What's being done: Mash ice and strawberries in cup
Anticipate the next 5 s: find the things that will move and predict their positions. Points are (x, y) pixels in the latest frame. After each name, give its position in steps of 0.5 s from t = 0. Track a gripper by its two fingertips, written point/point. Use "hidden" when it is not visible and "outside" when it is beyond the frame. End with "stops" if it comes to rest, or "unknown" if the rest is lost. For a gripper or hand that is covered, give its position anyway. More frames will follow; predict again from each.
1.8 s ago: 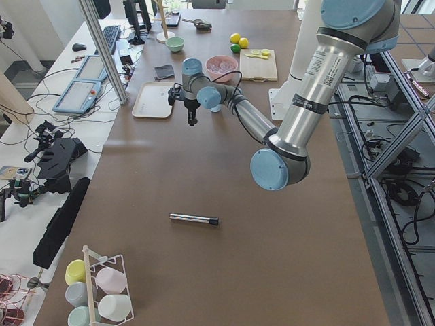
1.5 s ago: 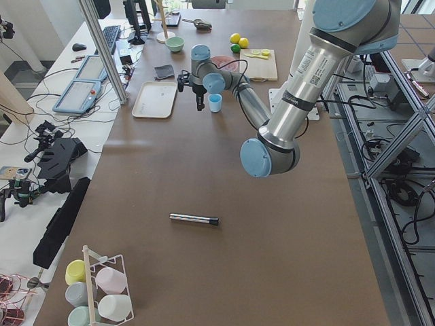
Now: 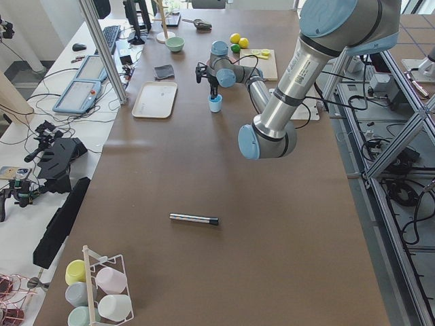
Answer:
steel muddler with black tip: (194, 219) (194, 219) (194, 219) (194, 219) (194, 219) (194, 219) (194, 219) (192, 211) (189, 202) (183, 162) (177, 118)
robot's left gripper: (212, 99)/(211, 94) (212, 103)/(211, 94) (199, 124)/(199, 112) (168, 172)/(173, 157) (162, 213)/(169, 195) (173, 224)/(178, 206) (180, 227)/(185, 209) (184, 224)/(187, 216) (179, 205)/(181, 200) (161, 158)/(164, 154) (158, 111)/(161, 107)

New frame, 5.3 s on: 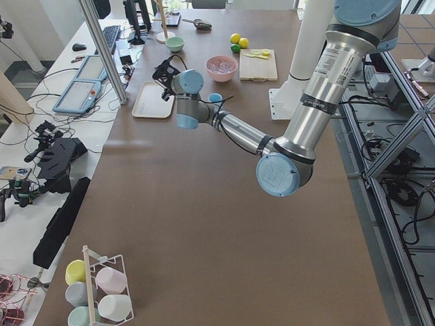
steel muddler with black tip: (173, 93) (184, 88) (194, 82) (204, 77) (206, 77) (206, 78) (208, 80) (210, 86) (210, 86) (210, 86) (204, 90)
robot's left gripper: (165, 92)/(169, 87) (179, 69)/(183, 66) (190, 61)/(195, 58) (197, 70)/(202, 67) (201, 76)/(205, 74) (202, 73)/(206, 71) (202, 74)/(206, 71) (204, 78)/(209, 75) (200, 72)/(204, 69) (204, 78)/(208, 76) (205, 78)/(209, 76)

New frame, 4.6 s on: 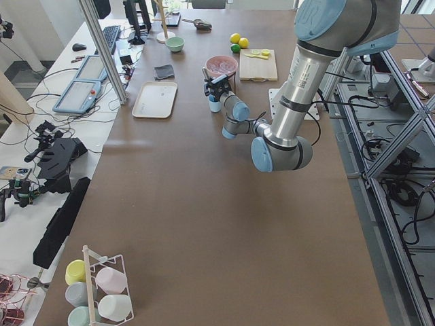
steel muddler with black tip: (210, 86) (202, 91) (195, 96) (187, 101) (188, 142) (190, 186) (192, 224) (198, 225) (204, 226) stops
robot's left gripper: (205, 79)/(209, 77) (204, 77)/(208, 74) (190, 87)/(194, 83) (179, 99)/(181, 94) (169, 140)/(170, 134) (174, 195)/(175, 189) (183, 226)/(185, 220) (193, 227)/(194, 221) (195, 228)/(198, 213) (181, 222)/(185, 201) (170, 208)/(172, 185)

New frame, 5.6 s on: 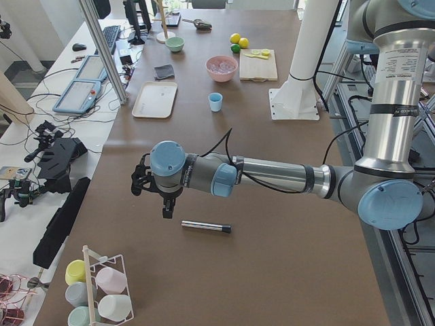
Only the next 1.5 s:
robot's left gripper: (170, 212)/(174, 188) (173, 218)/(177, 192) (176, 223)/(180, 197) (178, 240)/(181, 214)
robot's right gripper: outside (209, 3)/outside (208, 4)/outside (206, 5)/outside

